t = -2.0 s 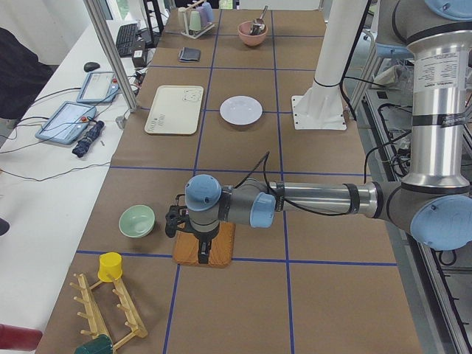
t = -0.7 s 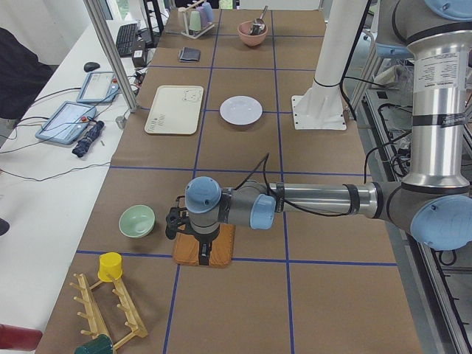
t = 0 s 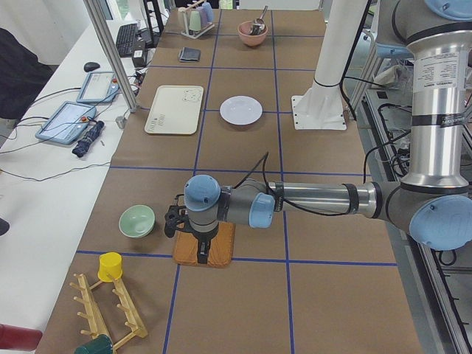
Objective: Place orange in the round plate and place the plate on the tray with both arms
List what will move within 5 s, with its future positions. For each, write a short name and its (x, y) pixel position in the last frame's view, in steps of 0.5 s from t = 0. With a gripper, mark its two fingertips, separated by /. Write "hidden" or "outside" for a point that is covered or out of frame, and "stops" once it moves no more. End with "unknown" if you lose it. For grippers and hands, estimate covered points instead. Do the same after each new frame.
orange: hidden (203, 212) (203, 212) (203, 212) (203, 212) (203, 208) (204, 202) (204, 197) (214, 163) (224, 127) (233, 106)
robot's left gripper: (204, 258)/(208, 231) (194, 242)/(200, 217) (196, 221)/(199, 200) (197, 218)/(199, 198) (199, 218)/(200, 199) (197, 220)/(199, 201) (199, 221)/(200, 203) (200, 205)/(201, 191) (196, 151)/(196, 138) (223, 110)/(220, 100) (234, 113)/(231, 104)

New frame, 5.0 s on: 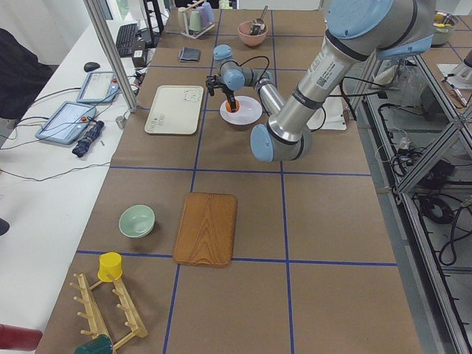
orange: (232, 106) (239, 109) (241, 110) (241, 111) (241, 111) hidden hidden hidden (242, 109) stops
robot's left gripper: (234, 112)/(230, 103) (240, 115)/(237, 107) (241, 115)/(238, 104) (226, 117)/(223, 104) (201, 138)/(200, 124) (188, 150)/(187, 136) (189, 160)/(192, 145) (190, 163)/(193, 148) stops
robot's right gripper: (232, 6)/(235, 1) (232, 6)/(235, 1) (231, 6)/(233, 1) (221, 15)/(223, 11) (217, 43)/(220, 40) (222, 69)/(226, 68) (229, 82)/(233, 84) (232, 88)/(236, 91) (238, 92)/(241, 96) (240, 95)/(243, 98) (241, 98)/(244, 101)

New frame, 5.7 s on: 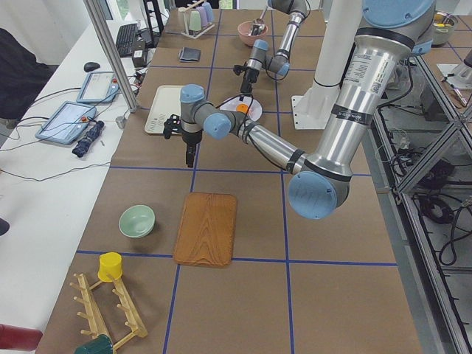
orange: (242, 109) (237, 110) (226, 110) (198, 107) (178, 104) (174, 106) stops
white round plate: (241, 110) (239, 109) (229, 107) (203, 103) (183, 100) (180, 102) (176, 103) stops
robot's left gripper: (191, 167)/(194, 152) (191, 168)/(194, 152) (191, 168)/(194, 153) (191, 169)/(194, 153) (191, 169)/(194, 154) (190, 169)/(194, 154) (190, 169)/(193, 154) (187, 170)/(190, 155) (179, 196)/(187, 178) (188, 244)/(197, 222) (201, 266)/(207, 240)
robot's right gripper: (241, 100)/(244, 103) (241, 102)/(241, 102) (236, 98)/(237, 99) (210, 90)/(211, 91) (186, 91)/(187, 92) (184, 95)/(185, 95) (182, 89)/(187, 89) (190, 65)/(197, 60) (206, 29)/(209, 23) (225, 8)/(225, 2) (230, 2)/outside

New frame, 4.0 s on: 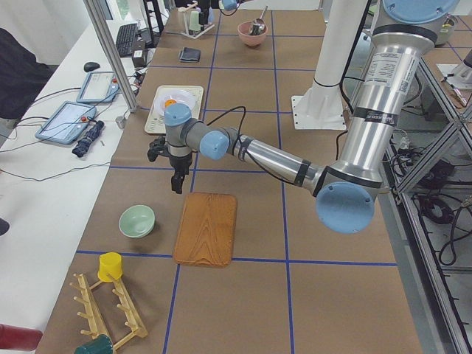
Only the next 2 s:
robot's left gripper: (179, 194)/(186, 176) (187, 241)/(196, 219) (200, 265)/(207, 239) (208, 267)/(212, 240) (207, 266)/(212, 239)
robot's right gripper: (204, 30)/(207, 25) (224, 10)/(224, 3) (230, 2)/outside stops

